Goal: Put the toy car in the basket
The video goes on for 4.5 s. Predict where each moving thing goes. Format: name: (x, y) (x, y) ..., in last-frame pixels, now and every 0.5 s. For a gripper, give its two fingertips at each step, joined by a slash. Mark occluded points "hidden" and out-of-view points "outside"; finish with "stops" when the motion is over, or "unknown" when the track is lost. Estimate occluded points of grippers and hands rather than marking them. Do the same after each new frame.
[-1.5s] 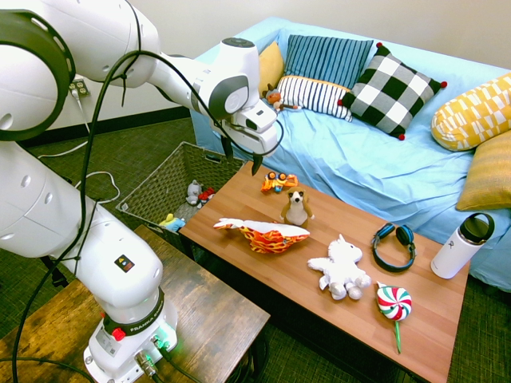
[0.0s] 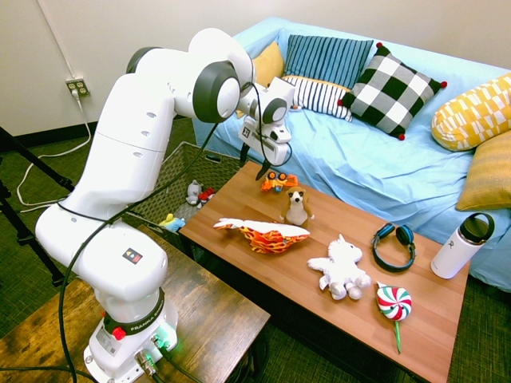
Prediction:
orange toy car: (279, 183) (279, 183) (279, 183) (279, 181) (279, 179) (282, 166) (254, 127) hidden hidden hidden
robot gripper: (241, 167)/(257, 180) (248, 171)/(264, 183) (256, 175)/(270, 186) (261, 177)/(274, 187) (262, 178)/(272, 186) (265, 165)/(276, 172) (237, 129)/(248, 134) (211, 112)/(225, 116) (197, 112)/(215, 117) (184, 112)/(206, 118)

